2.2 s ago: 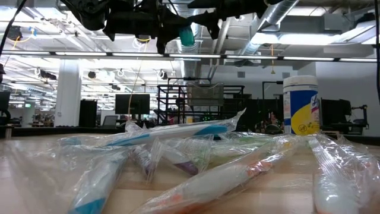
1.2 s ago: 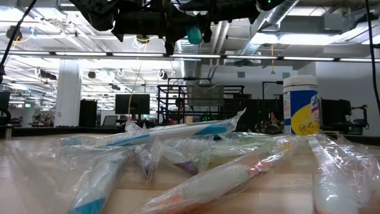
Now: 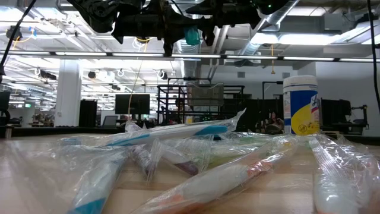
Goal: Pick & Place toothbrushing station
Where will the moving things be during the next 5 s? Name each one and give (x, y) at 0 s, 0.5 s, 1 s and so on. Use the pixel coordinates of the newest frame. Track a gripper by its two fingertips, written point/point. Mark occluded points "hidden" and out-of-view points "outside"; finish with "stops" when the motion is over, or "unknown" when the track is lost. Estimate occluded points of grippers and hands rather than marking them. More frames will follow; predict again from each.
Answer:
small teal bottle: (192, 32) (192, 30) (192, 30) (191, 29) (196, 27) (206, 25) (199, 35) (190, 51) (190, 77) (200, 89) (203, 94)
robot's left gripper: (196, 30)/(196, 26) (196, 28)/(196, 23) (197, 25)/(196, 21) (195, 33)/(195, 22) (195, 35)/(194, 24) (181, 63)/(182, 56) (179, 63)/(180, 56) (180, 61)/(181, 54) stops
robot's right gripper: (186, 10)/(185, 19) (187, 10)/(185, 20) (187, 11)/(186, 18) (186, 12)/(185, 18) (192, 11)/(191, 16) (203, 10)/(203, 15) (204, 23)/(205, 29) (184, 36)/(186, 43) (186, 61)/(187, 66) (192, 66)/(193, 71) (196, 69)/(196, 73)

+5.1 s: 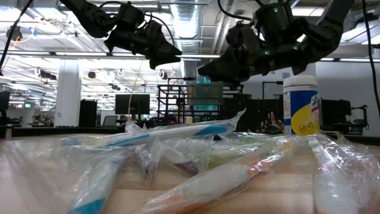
small teal bottle: (204, 95) (207, 104) (210, 114) stops
robot's left gripper: (180, 59)/(182, 53) (180, 59)/(182, 53) (181, 59)/(182, 53) outside outside outside (163, 40)/(165, 32) (163, 43)/(166, 36) (164, 46)/(167, 39) (169, 64)/(172, 58) (171, 77)/(174, 71)
robot's right gripper: (197, 70)/(197, 74) (199, 66)/(199, 77) (201, 46)/(199, 61) outside/(217, 9) (226, 0)/(229, 9) (237, 17)/(240, 25) (284, 48)/(284, 56) (309, 105)/(304, 113) (299, 112)/(294, 121) (306, 133)/(299, 143) (305, 139)/(297, 148)

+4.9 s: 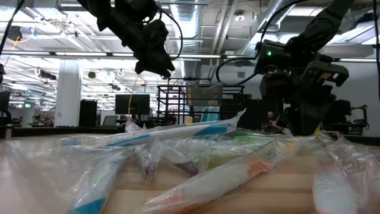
wrapped green and white toothbrush: (274, 141) (272, 141) (303, 106) (270, 50) (227, 25) hidden hidden hidden hidden hidden hidden
wrapped orange and white toothbrush: (331, 177) (330, 178) (318, 178) stops
robot's left gripper: (170, 76)/(174, 70) (171, 77)/(175, 72) (176, 73)/(179, 67) (194, 37)/(196, 28) (188, 40)/(191, 32) (186, 10)/outside (192, 5)/outside outside outside outside outside
robot's right gripper: (303, 135)/(295, 145) (304, 149)/(304, 150) (338, 95)/(338, 95) (260, 36)/(260, 36) (230, 20)/(230, 20) outside outside outside outside outside outside

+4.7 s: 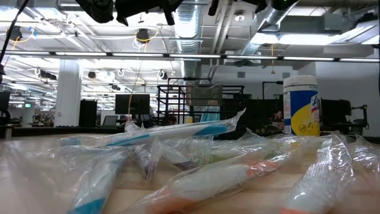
wrapped green and white toothbrush: hidden hidden hidden hidden hidden hidden hidden hidden (180, 32) (163, 41) (168, 23)
robot's left gripper: outside outside outside outside (191, 1)/outside outside outside (190, 4)/(190, 2) (172, 47)/(172, 45) (145, 40)/(146, 37) (152, 6)/(153, 3)
robot's right gripper: outside outside outside outside outside outside outside outside outside outside/(223, 3) (208, 24)/(206, 25)

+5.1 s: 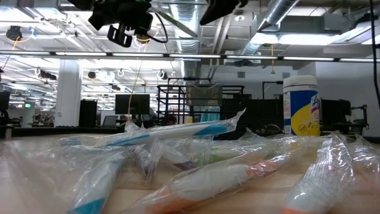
wrapped green and white toothbrush: (170, 19) (170, 17) (170, 15) (169, 13) (173, 17) (181, 25) (182, 20) (184, 9) (187, 1) (192, 5) (202, 18)
robot's left gripper: (150, 3)/(151, 0) outside outside outside outside (166, 0)/outside outside outside outside outside (173, 1)/outside
robot's right gripper: (203, 24)/(201, 24) (195, 27)/(193, 28) (193, 13)/(191, 13) (190, 19)/(188, 19) (179, 9)/(176, 10) (179, 1)/(176, 3) outside (180, 2)/(177, 3) outside outside (198, 18)/(198, 18)

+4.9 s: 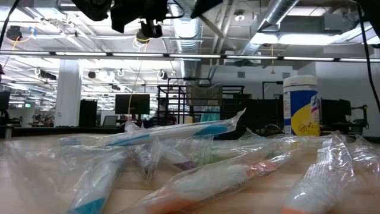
wrapped green and white toothbrush: (202, 18) hidden hidden hidden hidden (239, 18) (225, 27) (220, 34) (223, 46) (229, 54) (233, 54)
robot's left gripper: outside (173, 25)/(170, 12) (172, 27)/(171, 18) (172, 26)/(171, 18) (174, 24)/(172, 15) (175, 27)/(174, 19) (175, 26)/(174, 19) (175, 26)/(174, 20) (175, 27)/(174, 20) (175, 28)/(174, 21) (174, 36)/(173, 33)
robot's right gripper: (194, 17)/(193, 17) outside outside outside outside outside (213, 27)/(213, 28) (214, 28)/(215, 29) (213, 37)/(213, 38) (220, 48)/(220, 49) (225, 44)/(225, 45)

